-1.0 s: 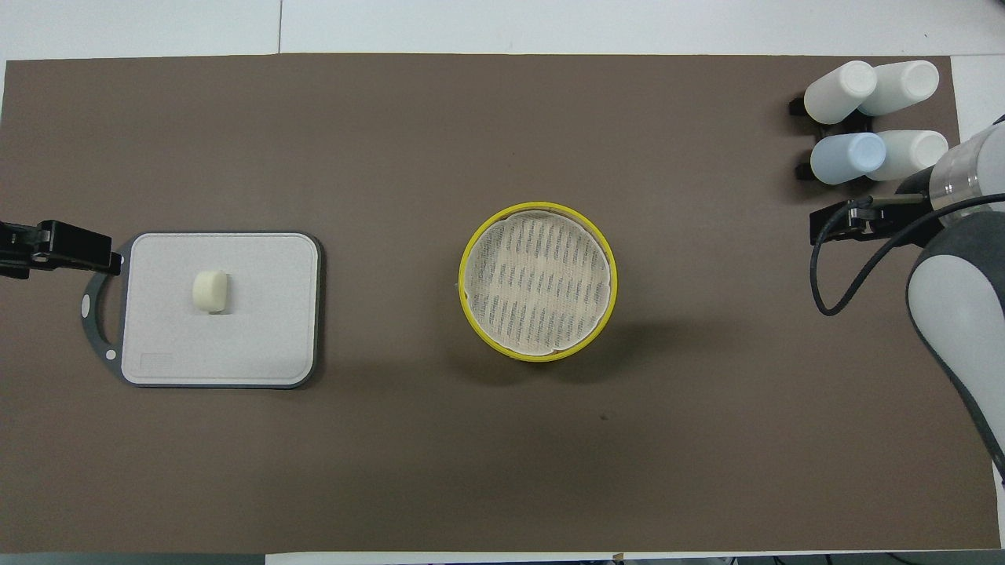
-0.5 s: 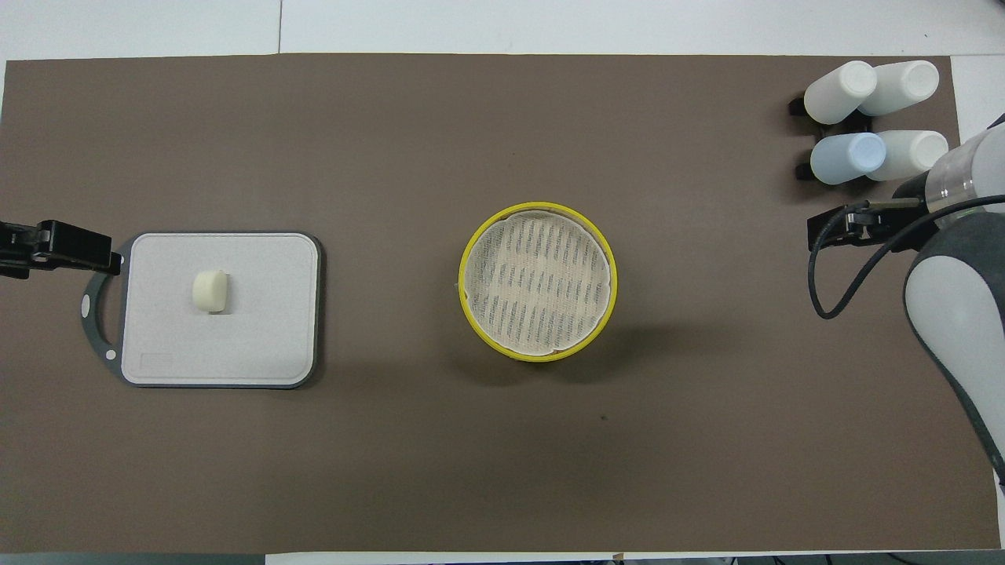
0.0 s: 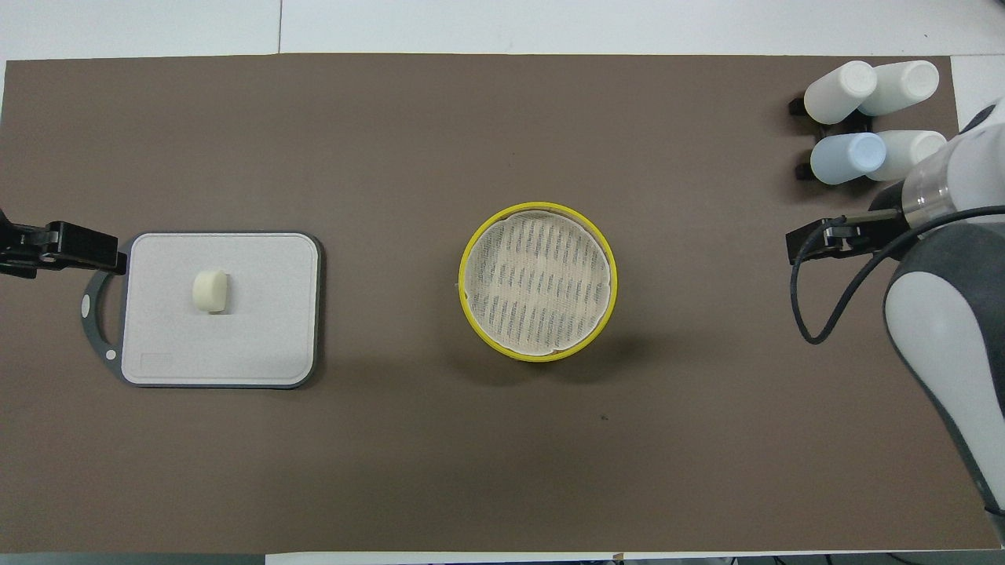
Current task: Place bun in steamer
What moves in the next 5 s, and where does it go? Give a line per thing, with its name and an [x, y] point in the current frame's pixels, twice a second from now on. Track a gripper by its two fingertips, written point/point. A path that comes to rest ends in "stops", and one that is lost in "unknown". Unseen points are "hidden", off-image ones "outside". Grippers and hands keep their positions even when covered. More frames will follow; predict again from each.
small white bun: [210, 290] [210, 290] [210, 290] [210, 290] [206, 287] [191, 276] [194, 274] [312, 276] hidden hidden [507, 287]
yellow-rimmed woven steamer lid: [537, 281] [537, 281] [537, 281] [537, 281] [540, 282] [548, 286] hidden [848, 202] [858, 211] [854, 224] [844, 225]
robot's left gripper: [126, 270]/[42, 274] [186, 286]/[119, 291] [221, 290]/[164, 292] [226, 289]/[189, 289] [209, 287]/[201, 287] [198, 262]/[185, 263] [196, 266]/[180, 268] [376, 260]/[363, 264] [514, 282]/[504, 286] [525, 280]/[503, 288] [502, 253]/[444, 278]
robot's right gripper: [813, 243]/[732, 251] [543, 249]/[473, 249] [505, 258]/[442, 255] [503, 289]/[444, 288] [487, 296]/[454, 296] [465, 292]/[459, 292] [544, 244]/[538, 244] [760, 221]/[754, 222] [783, 249]/[777, 251] stops

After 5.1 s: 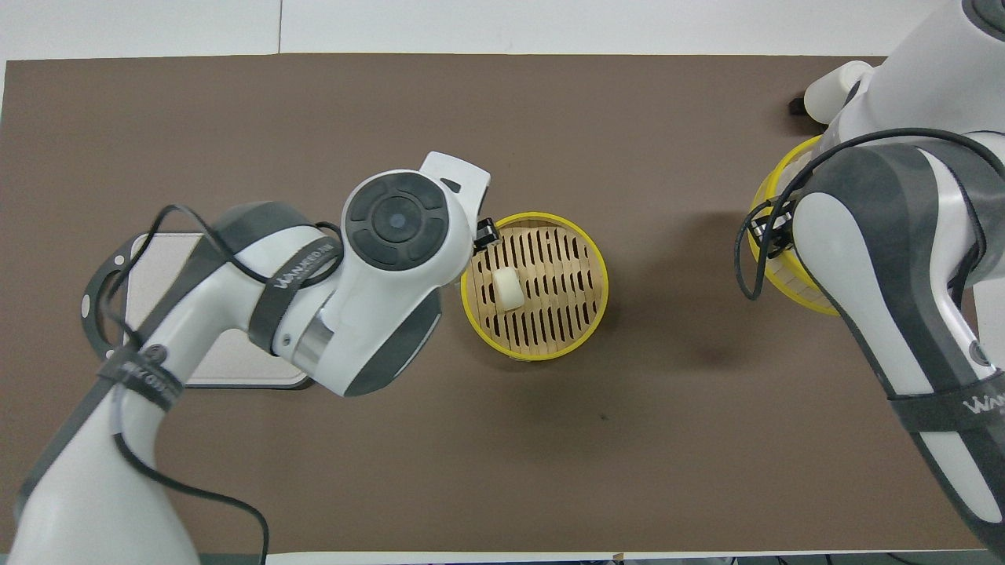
yellow-rimmed woven steamer lid: [843, 224] [756, 221] [541, 271] [539, 263] [541, 251] [540, 263] [538, 282] stops
robot's left gripper: [472, 245]/[411, 272] [255, 238]/[175, 258] [174, 251]/[90, 266] [165, 264]/[80, 277] [159, 263]/[74, 276] [139, 259]/[53, 274] stops
robot's right gripper: [776, 248]/[770, 250] [545, 276]/[538, 277] [483, 258]/[474, 258] [478, 259]/[469, 259] [490, 267]/[469, 267] [475, 278]/[468, 278] [467, 286]/[461, 286] [471, 284]/[450, 284] [517, 259]/[454, 254] [719, 220]/[644, 214] [845, 219]/[768, 217]

